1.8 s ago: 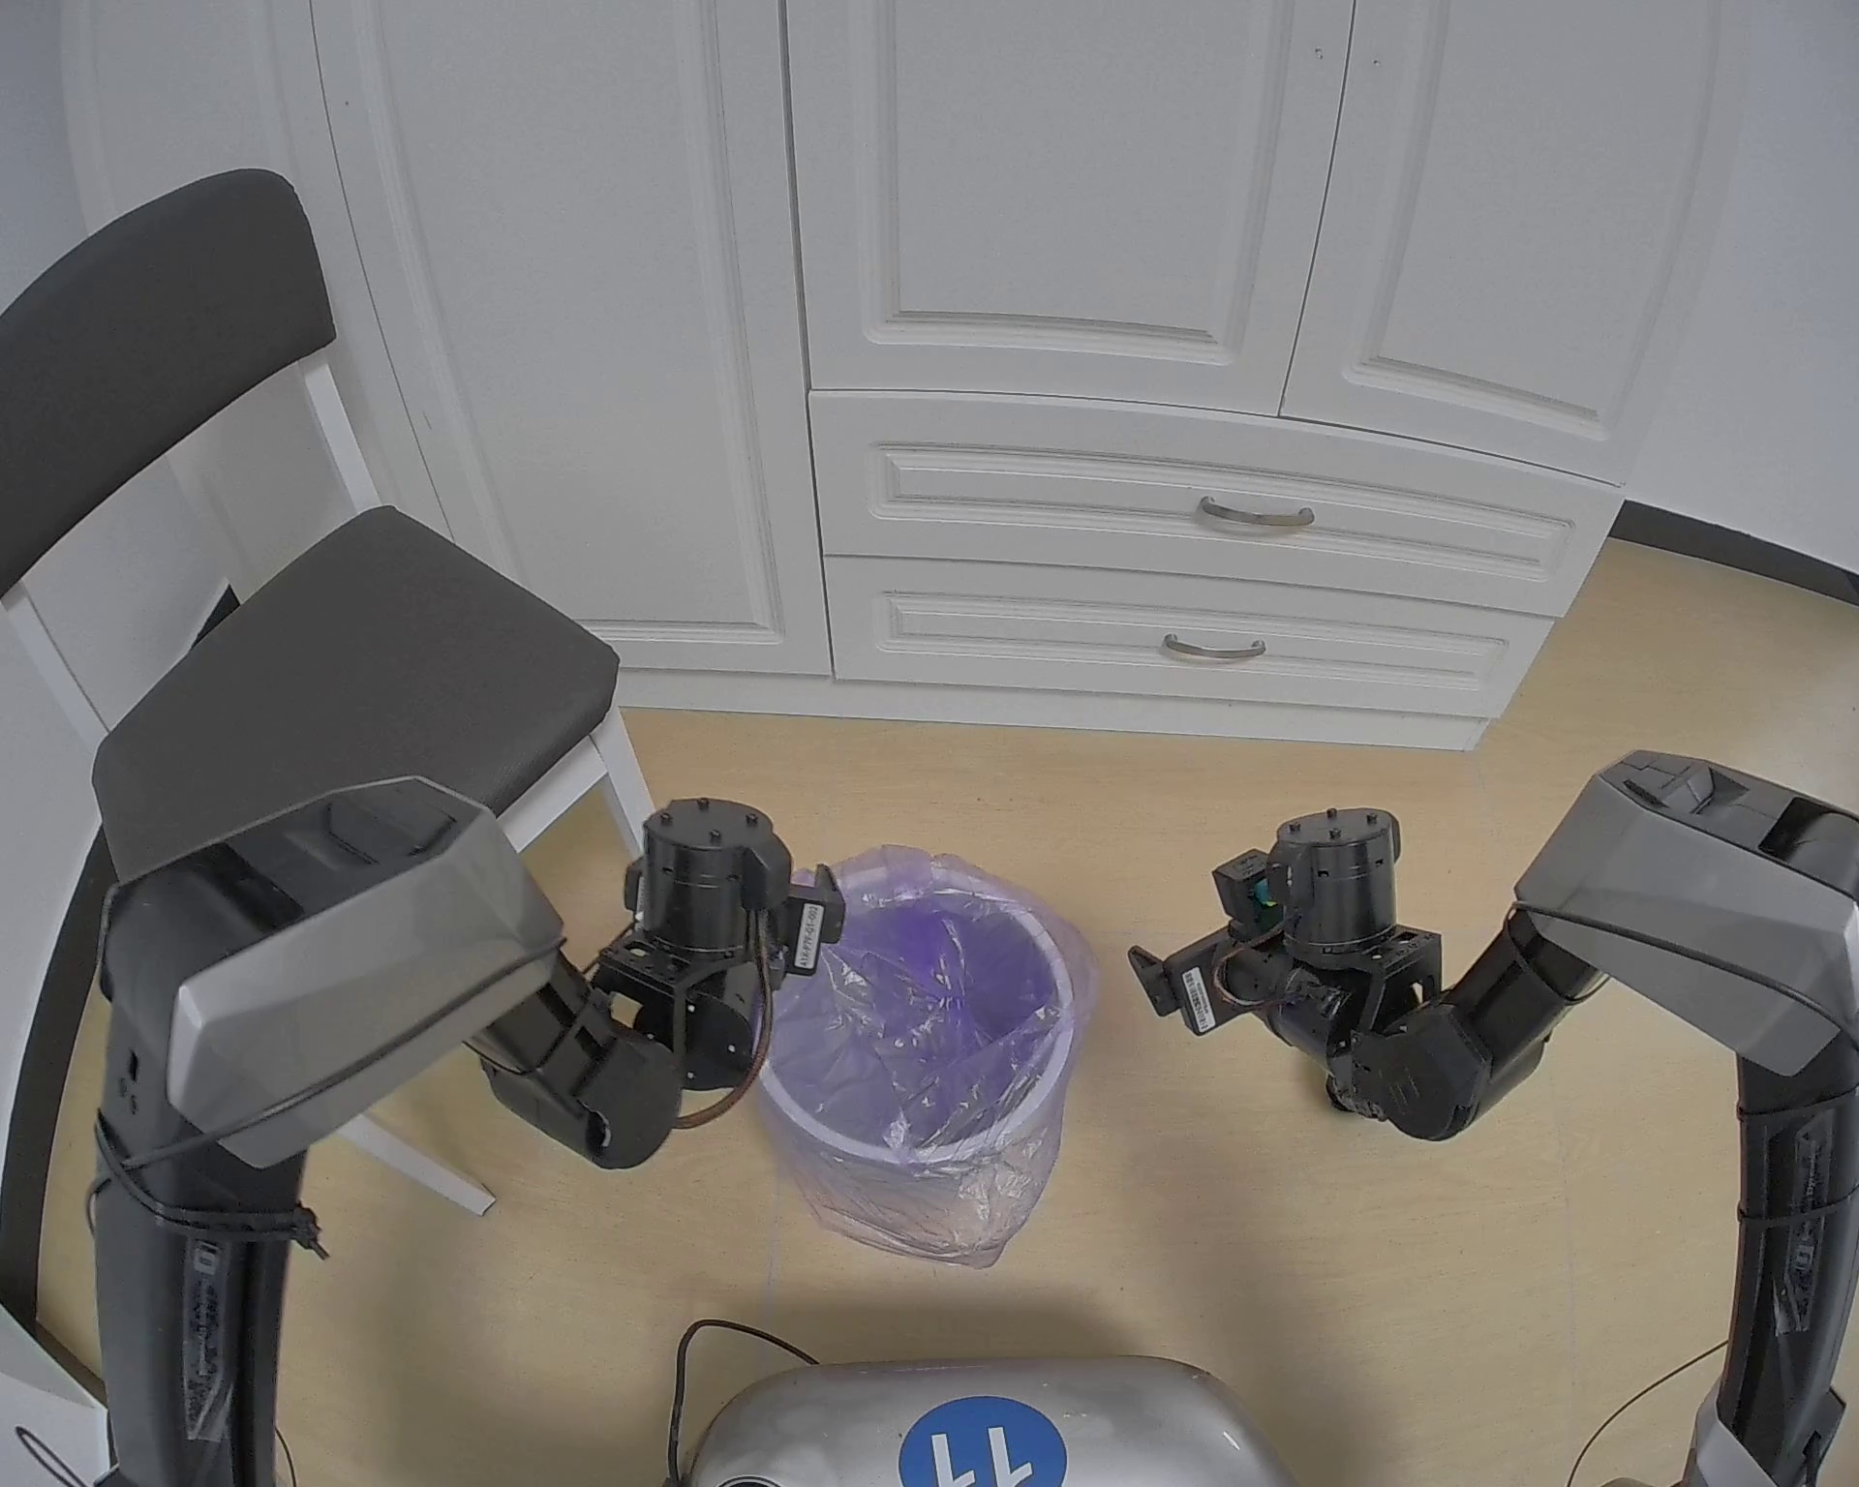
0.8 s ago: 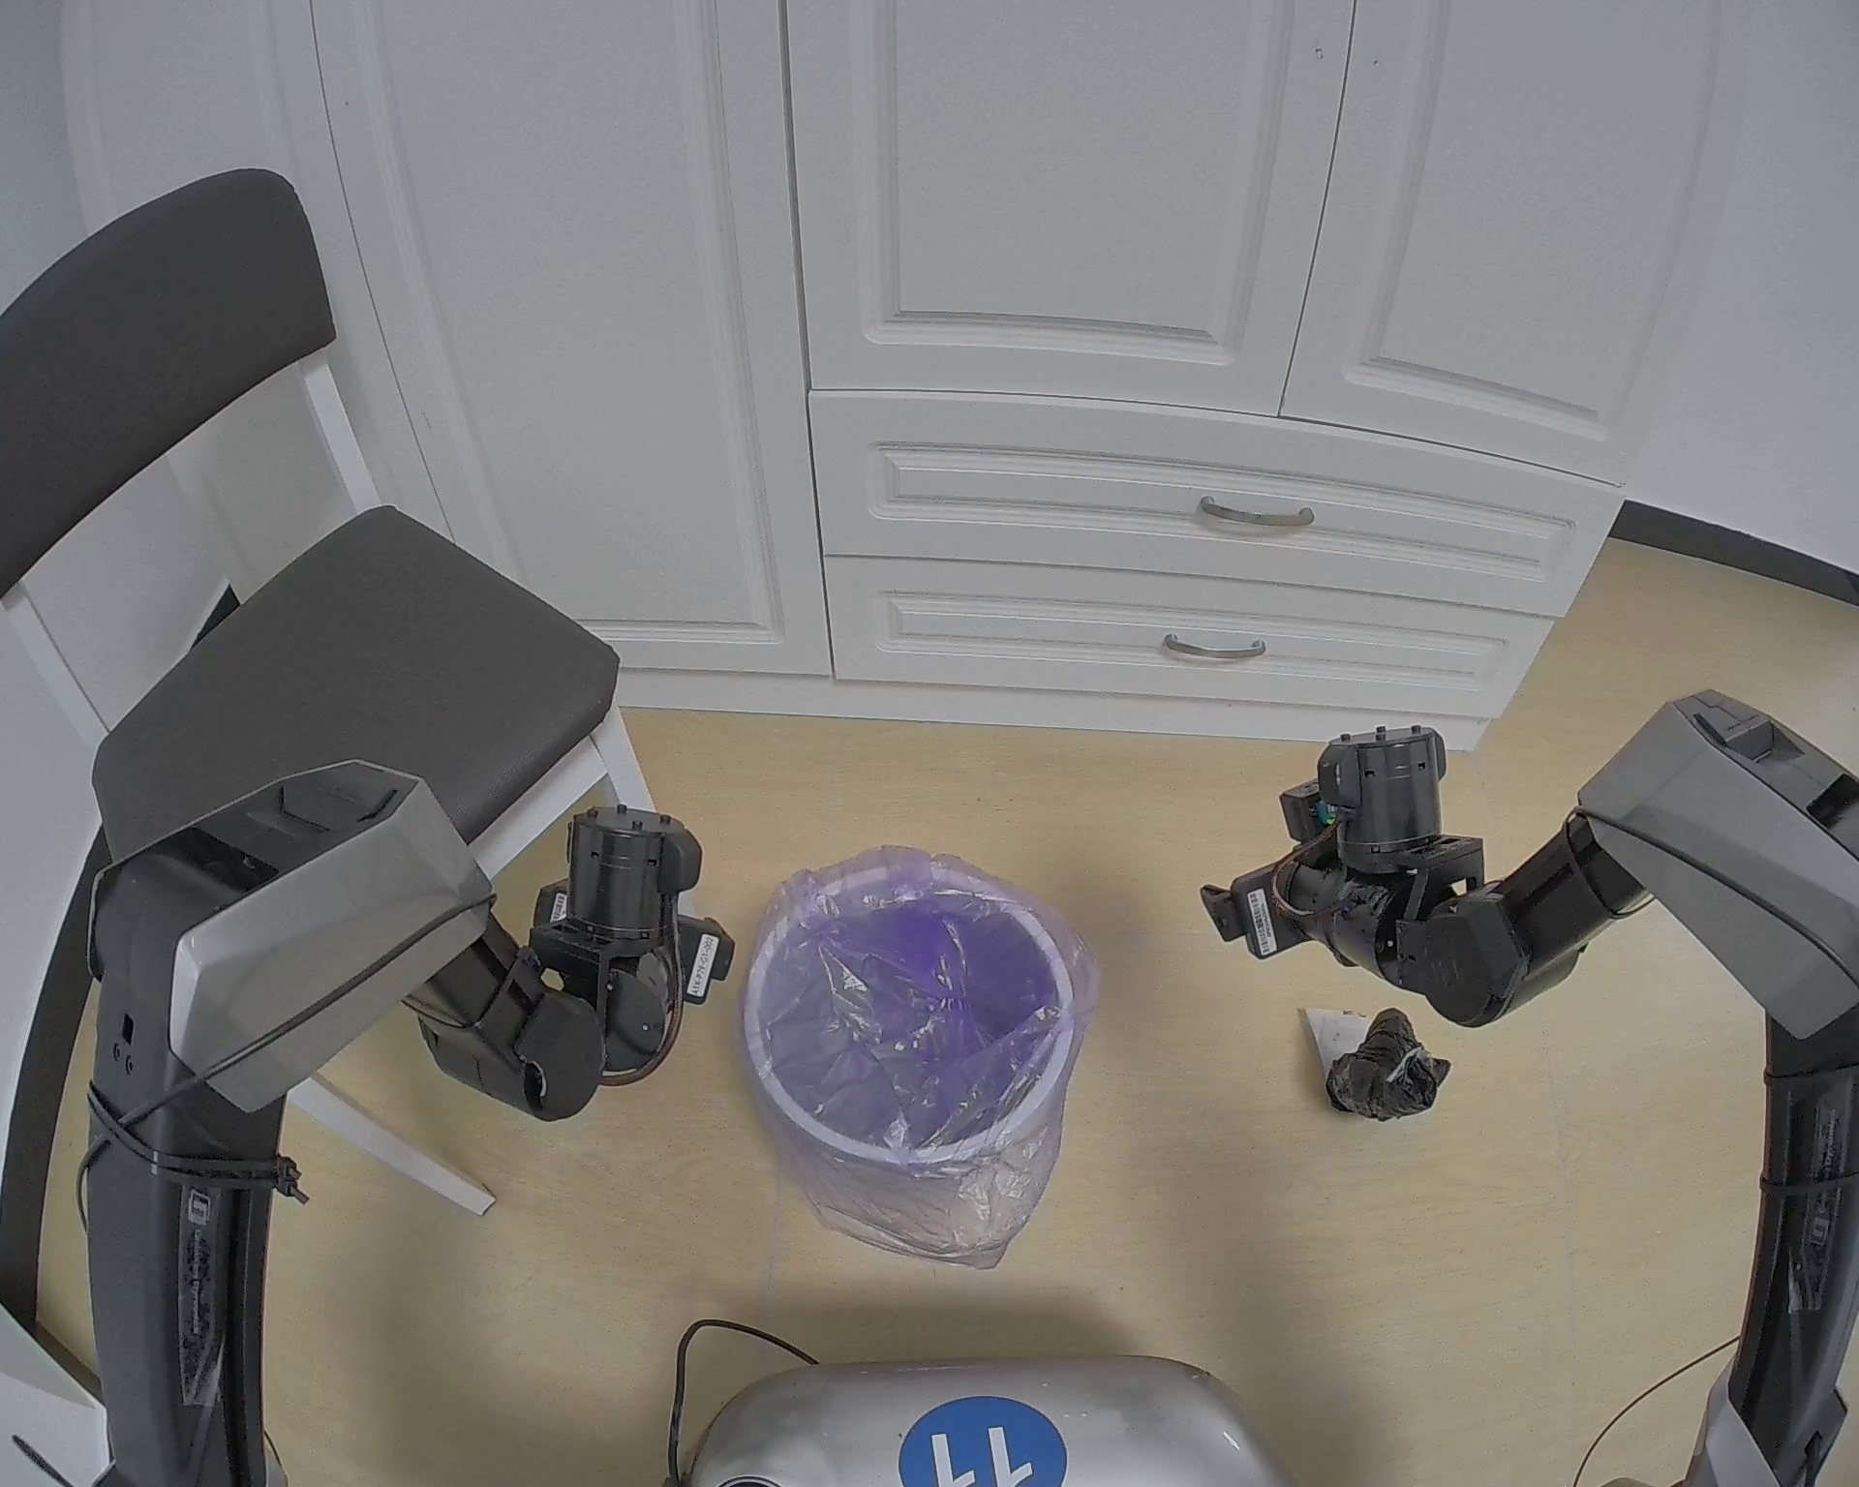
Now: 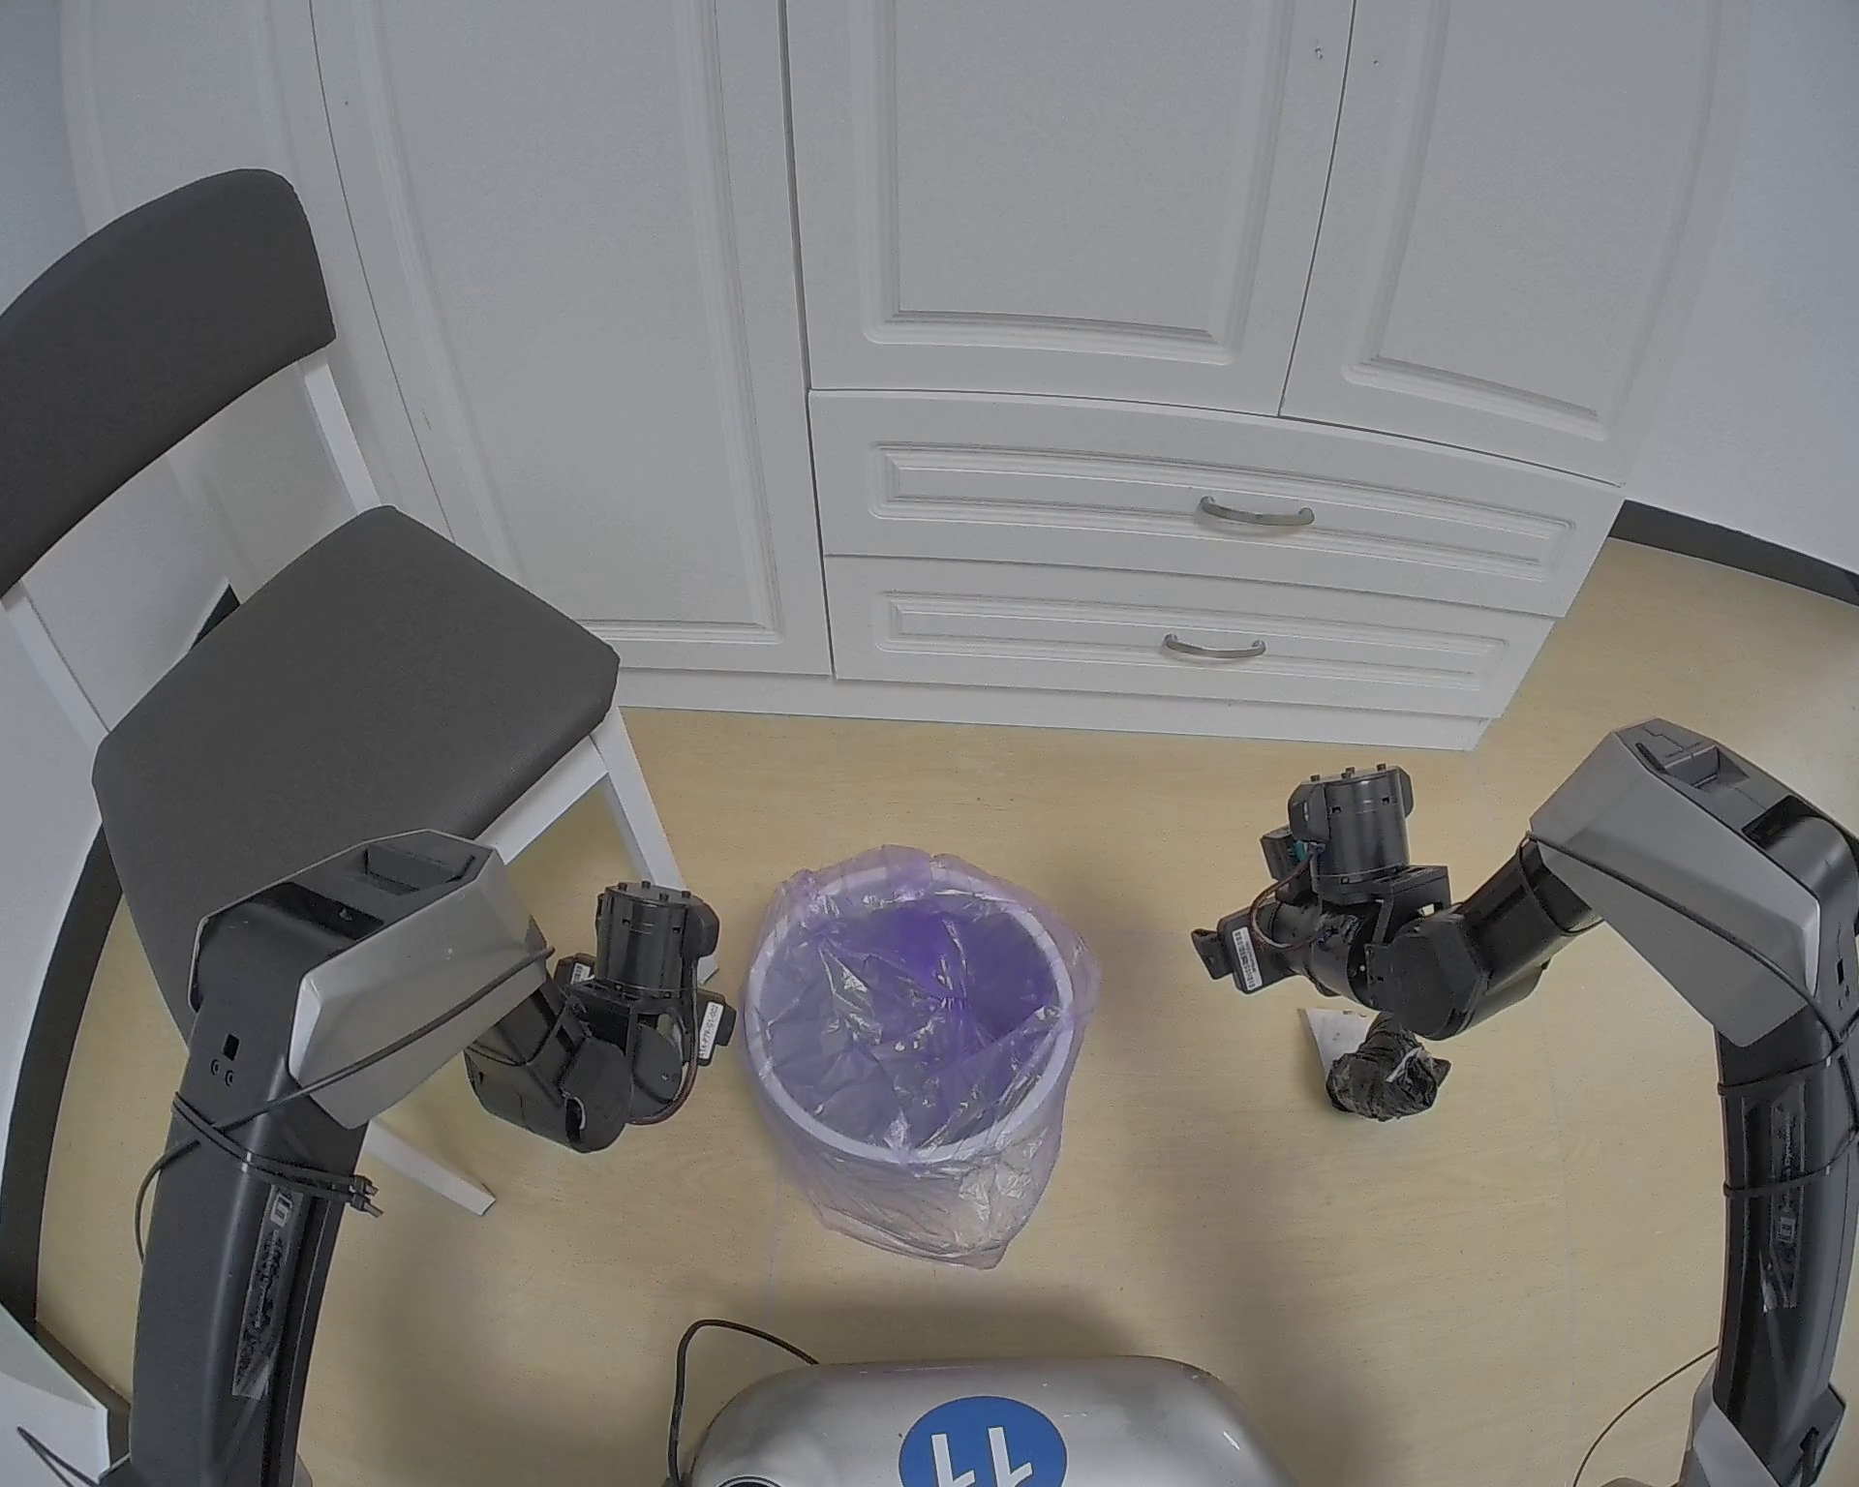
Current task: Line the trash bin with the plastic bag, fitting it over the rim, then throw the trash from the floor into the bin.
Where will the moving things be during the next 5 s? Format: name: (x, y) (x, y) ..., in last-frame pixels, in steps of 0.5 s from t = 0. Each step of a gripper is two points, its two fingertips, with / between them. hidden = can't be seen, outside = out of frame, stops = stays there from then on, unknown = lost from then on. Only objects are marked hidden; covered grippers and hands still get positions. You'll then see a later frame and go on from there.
white round trash bin: (912, 1048) (912, 1048) (917, 1051) (919, 1052) (920, 1053) (921, 1054) (921, 1054) (940, 1063) (956, 1071) stops
translucent purple plastic bag: (918, 1048) (918, 1048) (923, 1051) (925, 1053) (926, 1055) (927, 1057) (927, 1057) (946, 1066) (960, 1073) stops
robot's left gripper: (587, 960)/(703, 994) (597, 982)/(713, 1017) (608, 1000)/(724, 1036) (653, 1042)/(771, 1063) (637, 1066)/(756, 1086) (582, 1064)/(701, 1090) (585, 952)/(709, 970) (670, 937)/(790, 934) (664, 962)/(781, 959) (621, 960)/(743, 957) (529, 970)/(666, 967)
robot's right gripper: (1205, 934)/(1317, 885) (1203, 939)/(1314, 890) (1208, 935)/(1320, 887) (1214, 936)/(1323, 890) (1220, 945)/(1329, 899) (1226, 946)/(1334, 901) (1226, 956)/(1335, 910) (1228, 949)/(1336, 903) (1228, 950)/(1337, 905) (1228, 951)/(1337, 905) (1201, 979)/(1307, 932)

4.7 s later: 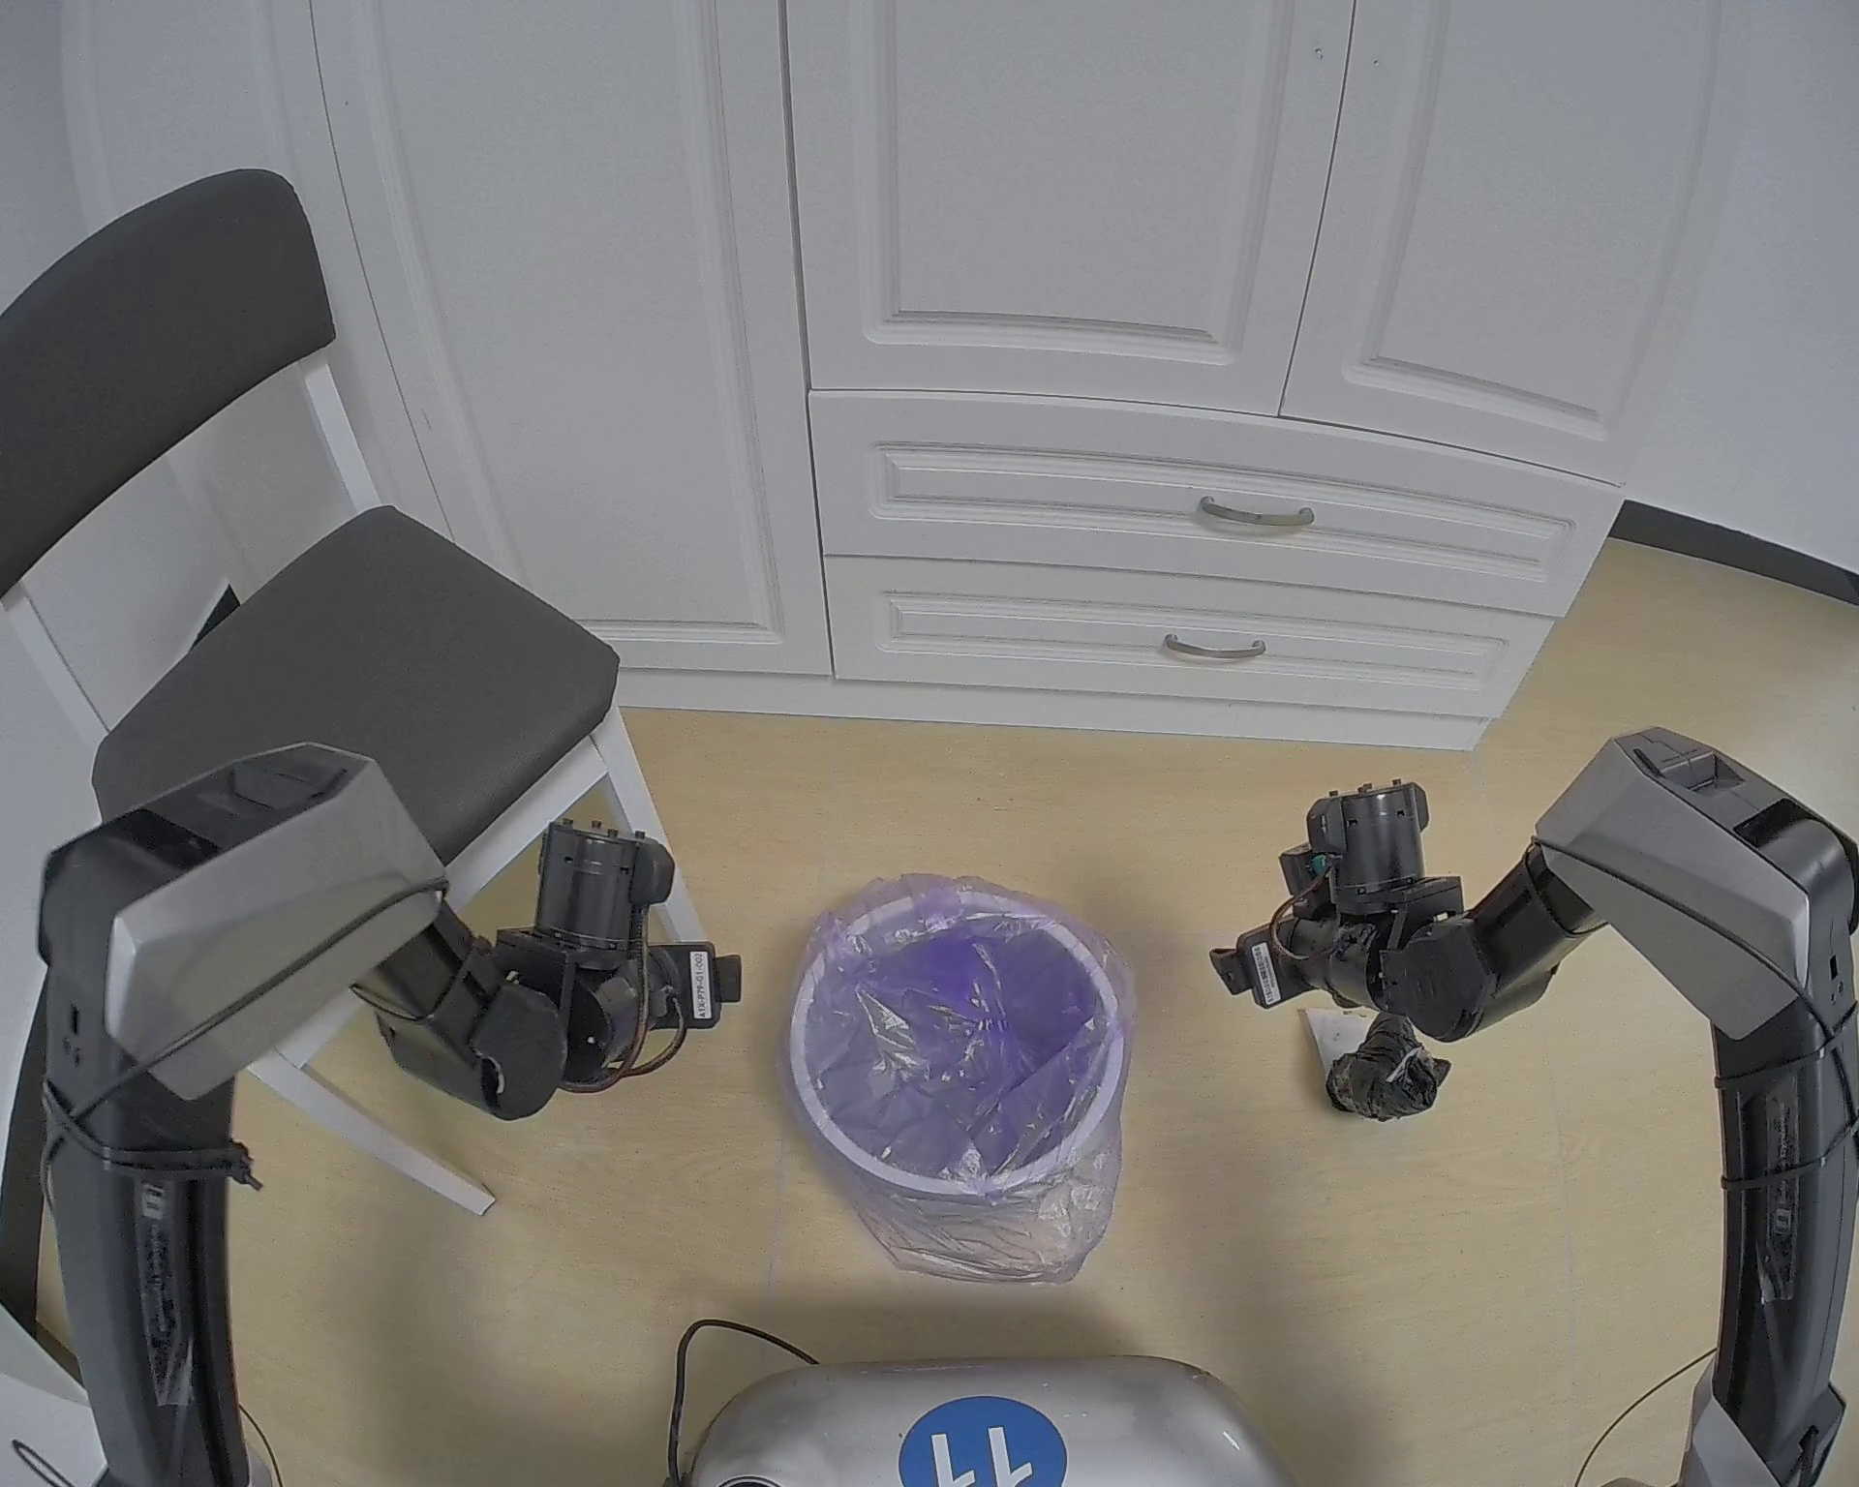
white round trash bin: (959, 1072) (959, 1072) (953, 1074) (932, 1083) (903, 1095) stops
translucent purple plastic bag: (961, 1075) (961, 1075) (956, 1077) (935, 1083) (906, 1098) stops
robot's left gripper: (599, 962)/(727, 960) (465, 959)/(602, 950) (436, 960)/(576, 953) (473, 941)/(619, 941) (493, 945)/(642, 951) (475, 969)/(630, 988) (448, 1012)/(606, 1041) (426, 955)/(596, 997) (335, 826)/(521, 874) (222, 737)/(412, 769) (117, 701)/(291, 710)
robot's right gripper: (1223, 954)/(1332, 906) (1188, 1004)/(1292, 964) (1143, 994)/(1245, 977) (1068, 1036)/(1170, 1015) (1052, 1056)/(1156, 1037) (1130, 1019)/(1240, 1005) (1268, 961)/(1392, 921) (1466, 829)/(1609, 758) (1612, 762)/(1757, 706) (1705, 713)/(1845, 677) (1719, 762)/(1849, 730)

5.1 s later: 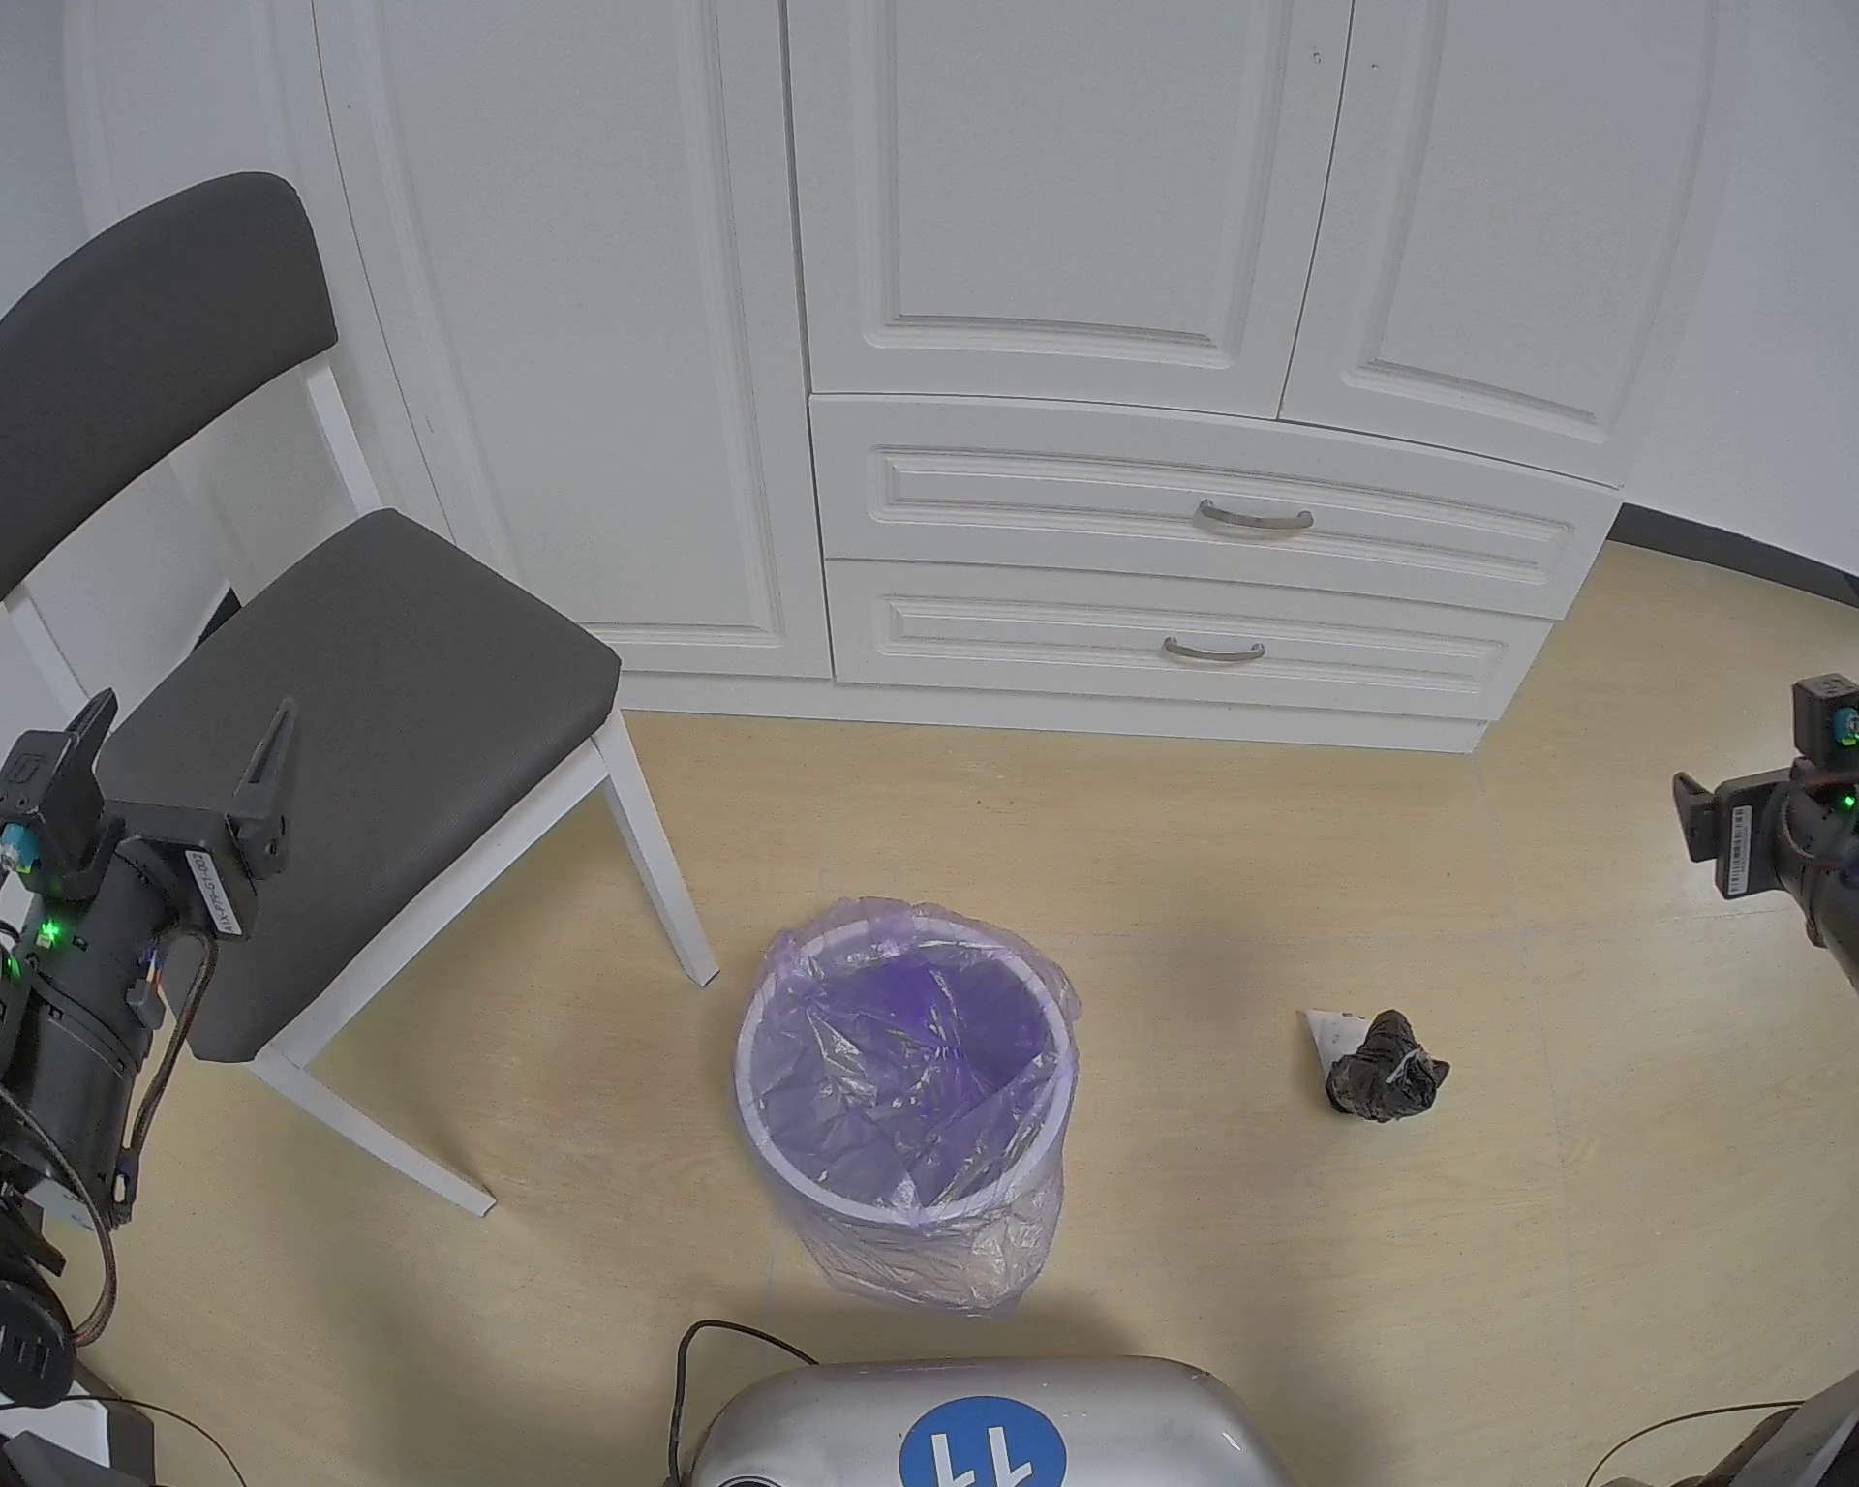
crumpled black and white wrapper: (1377, 1063) (1377, 1063) (1377, 1063) (1377, 1064) (1380, 1071) (1383, 1077) (1377, 1081) (1388, 1050) (1426, 902) (1461, 691) (1173, 645)
robot's left gripper: (109, 705)/(281, 711) (97, 716)/(262, 715) (90, 713)/(253, 710) (100, 722)/(264, 723) (117, 740)/(283, 750) (124, 741)/(290, 751) (130, 746)/(296, 759) (129, 745)/(295, 757) (109, 725)/(276, 734) (77, 692)/(242, 694) (48, 664)/(211, 657)
robot's right gripper: (1684, 782)/(1814, 754) (1545, 843)/(1650, 842) (1482, 963)/(1567, 978) (1372, 1007)/(1457, 1020) (1355, 1027)/(1443, 1038) (1343, 1075)/(1432, 1075) (1341, 1084)/(1430, 1084) (1400, 1057)/(1405, 1057) (1436, 925)/(1442, 924) (1468, 706)/(1475, 704) (1206, 731)/(1215, 726)

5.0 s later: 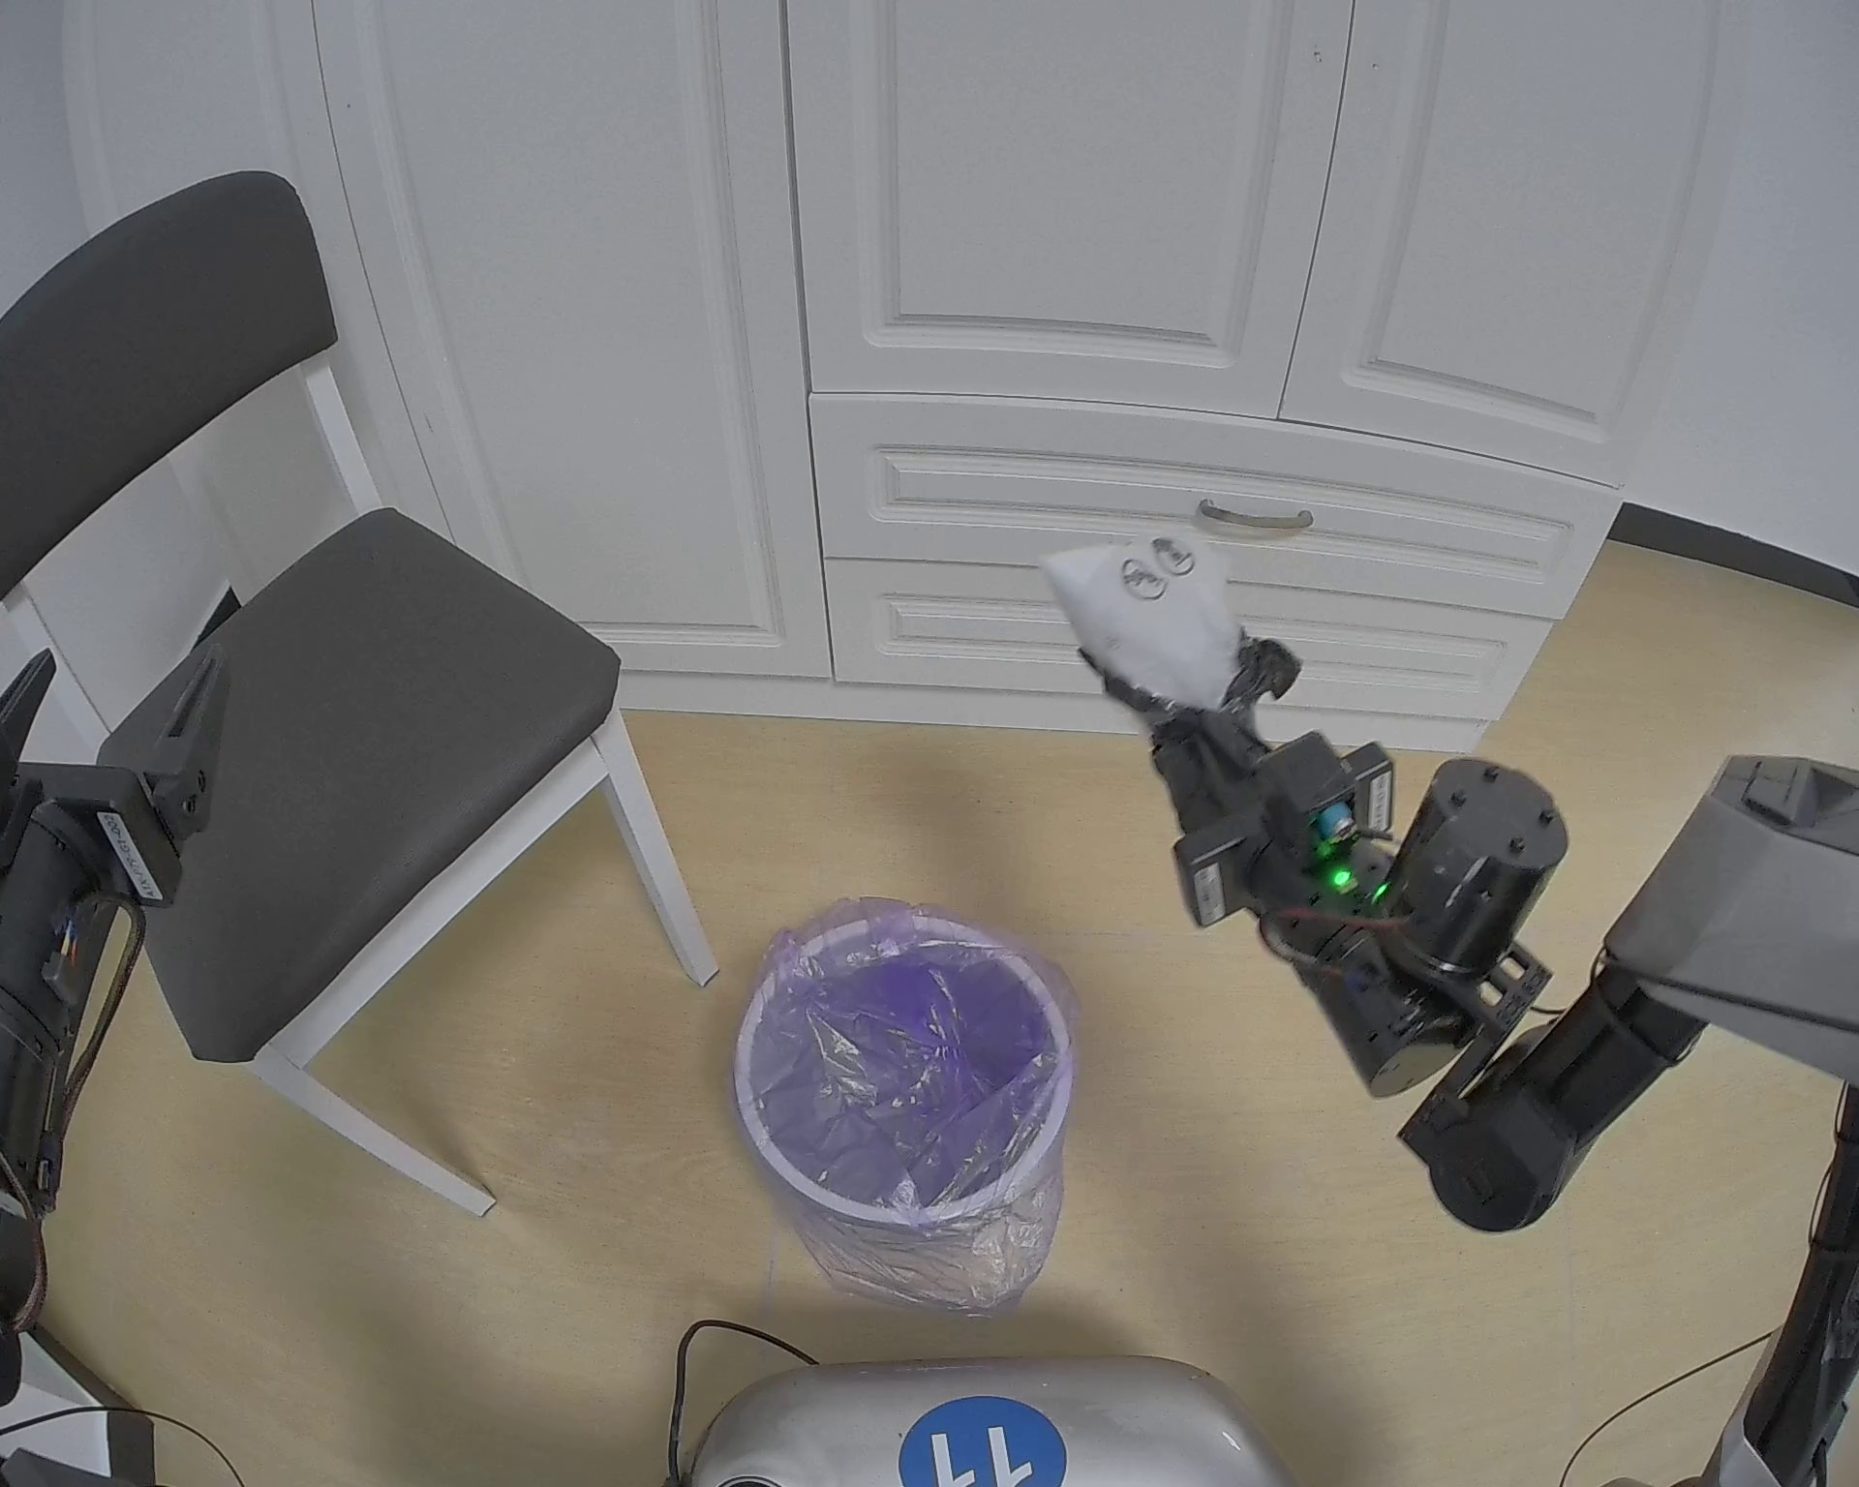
crumpled black and white wrapper: (1173, 645) (973, 825) (926, 942) (878, 1060) (882, 1050) (913, 1039) (913, 1071) (904, 1084) (903, 1092) stops
robot's left gripper: (48, 664)/(211, 657) (34, 649)/(195, 640) (37, 643)/(198, 635) (37, 632)/(199, 626) (20, 622)/(177, 612) (16, 604)/(169, 603) (10, 605)/(162, 604) (14, 609)/(167, 609) (16, 610)/(170, 611) stops
robot's right gripper: (1206, 731)/(1215, 726) (1042, 904)/(1051, 897) (935, 921)/(939, 912) (944, 1082)/(941, 1074) (963, 1035)/(959, 1027) (977, 1012)/(974, 1004) (985, 1066)/(980, 1059) (973, 1090)/(969, 1083) (950, 1068)/(945, 1061) (944, 1046)/(940, 1039) (947, 1075)/(942, 1068)

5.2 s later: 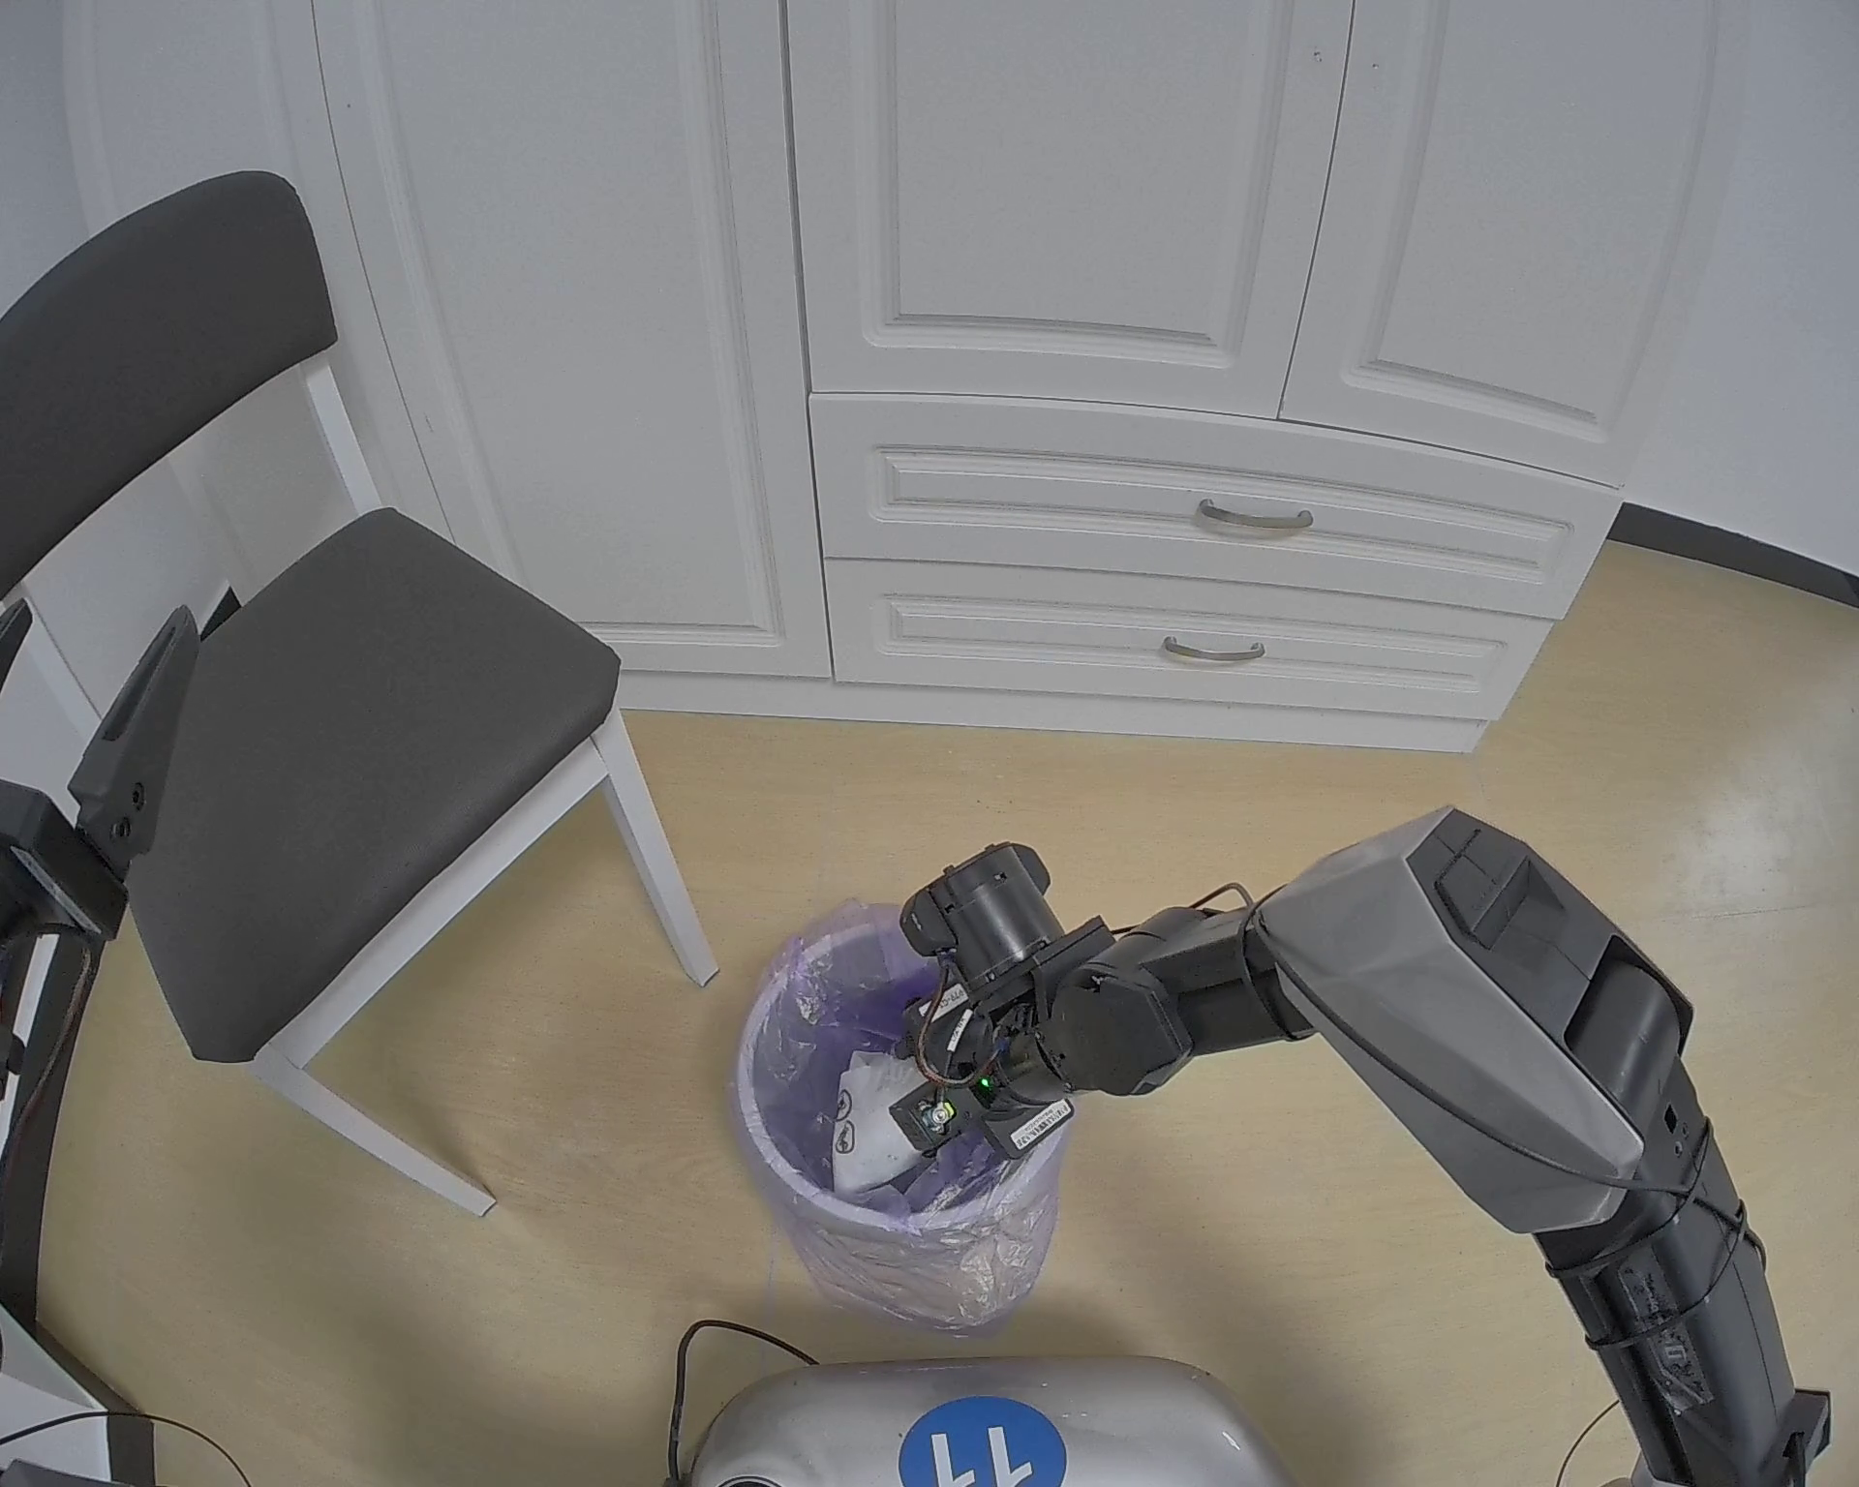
robot's left gripper: (22, 615)/(177, 619) (26, 618)/(182, 624) (29, 623)/(185, 630) (44, 629)/(208, 655) (41, 624)/(202, 647) (98, 686)/(265, 714) (82, 769)/(234, 769) outside/(41, 721) outside outside outside
robot's right gripper: (958, 1098)/(932, 1060) (939, 1112)/(857, 993) (897, 1033)/(825, 896) (919, 846)/(931, 680) (1344, 658)/(1450, 534) (1535, 545)/(1664, 551) (1518, 684)/(1641, 714) (1805, 625)/outside outside outside outside

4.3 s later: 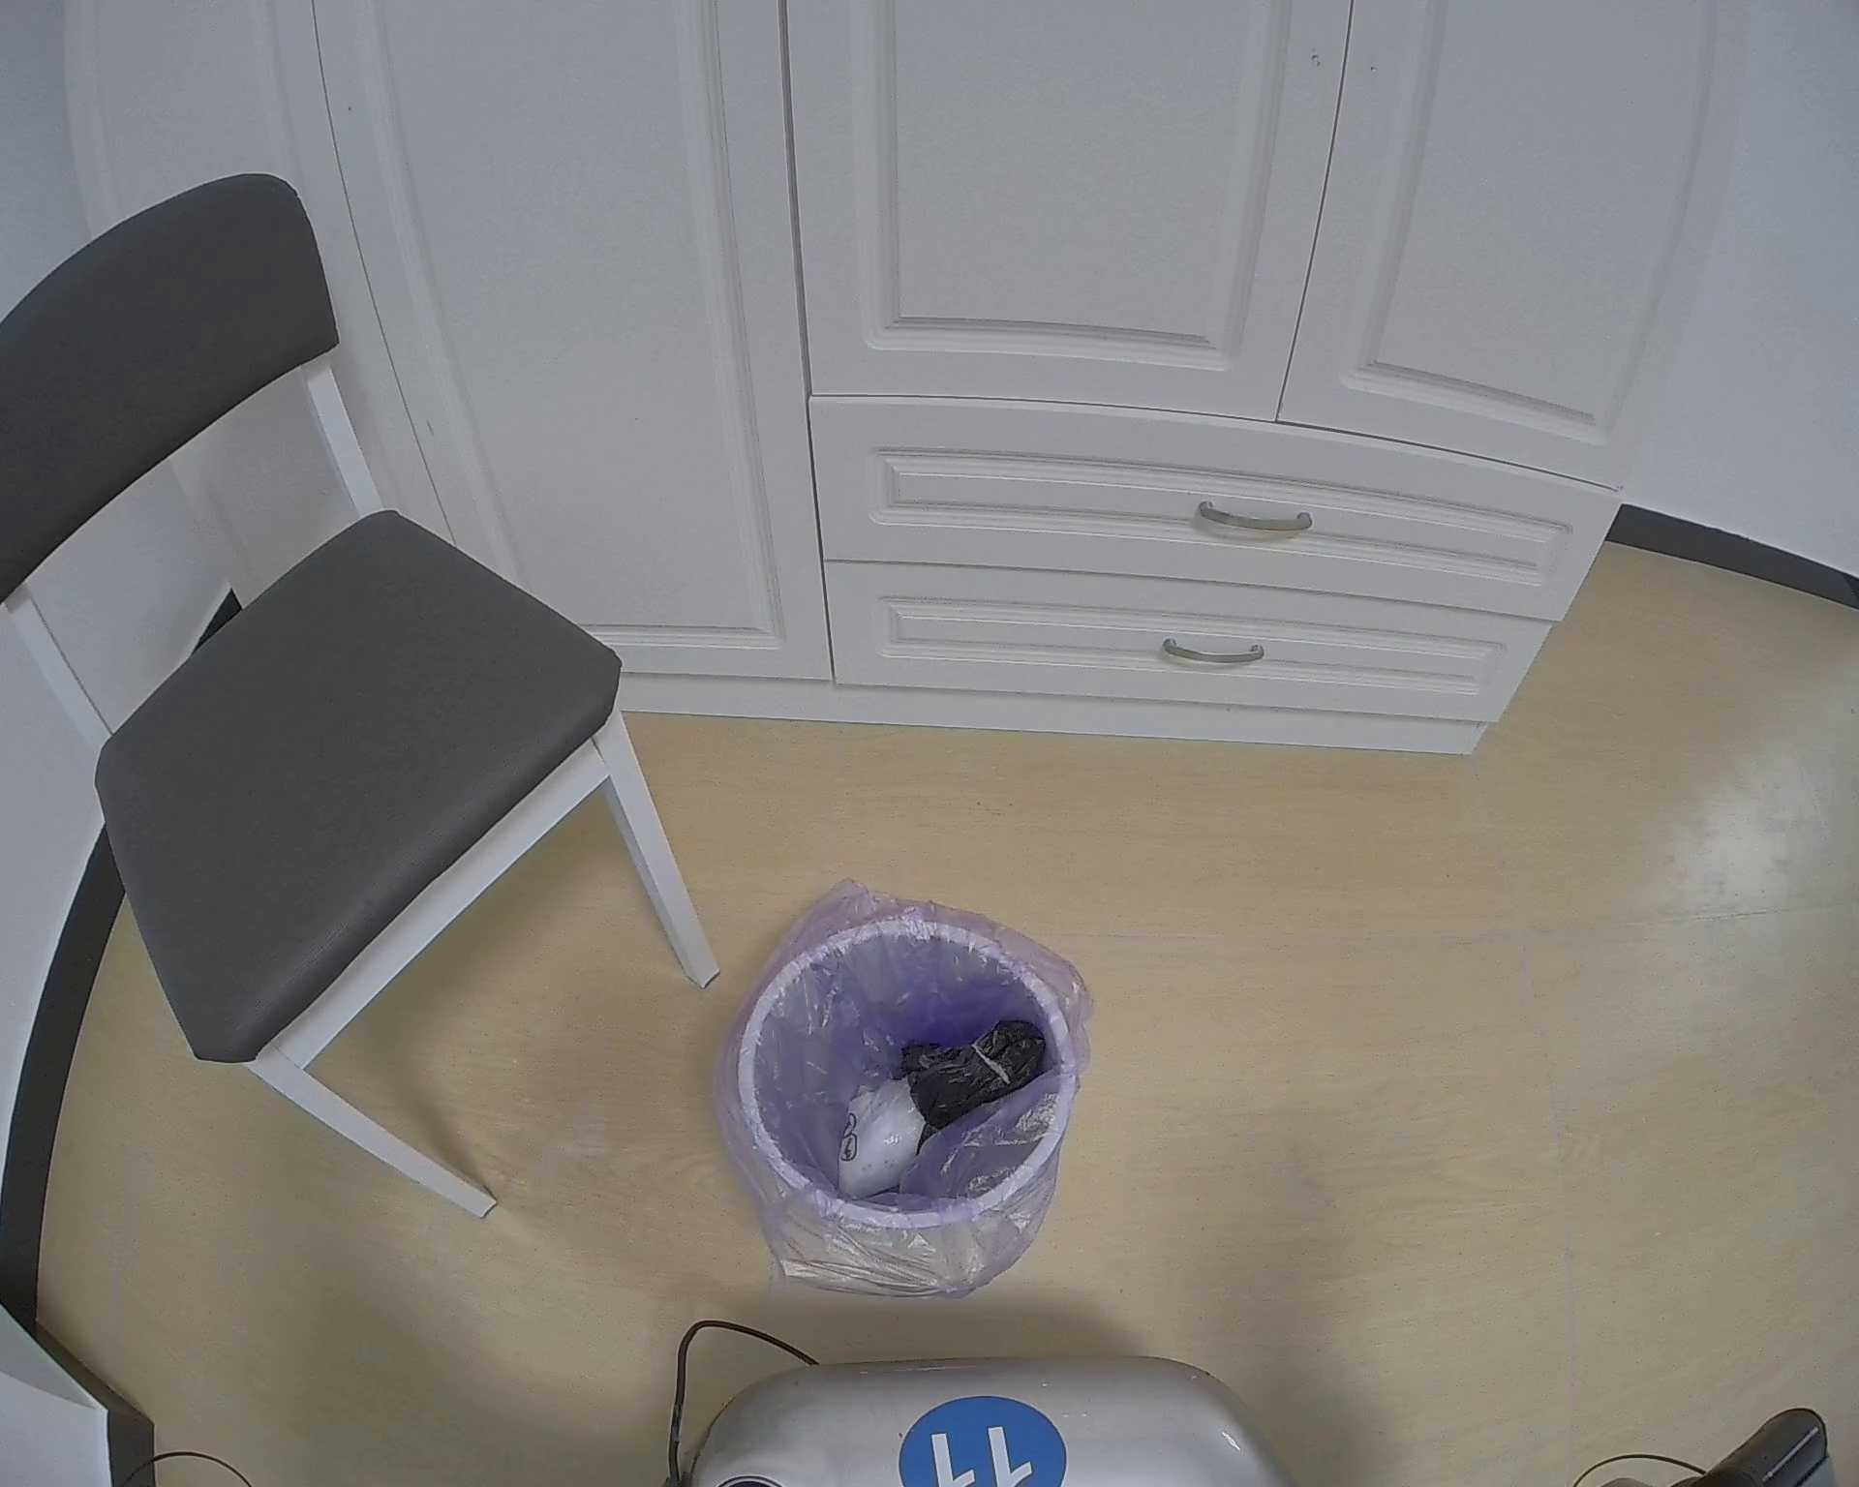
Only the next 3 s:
robot's left gripper: outside outside outside/(56, 1206) (33, 1224)/(160, 1270) (64, 1235)/(190, 1292) (84, 1246)/(220, 1319) (83, 1247)/(216, 1315)
robot's right gripper: outside outside outside outside (1794, 1204)/outside (1753, 1242)/(1857, 1169) (1762, 1232)/(1857, 1178)

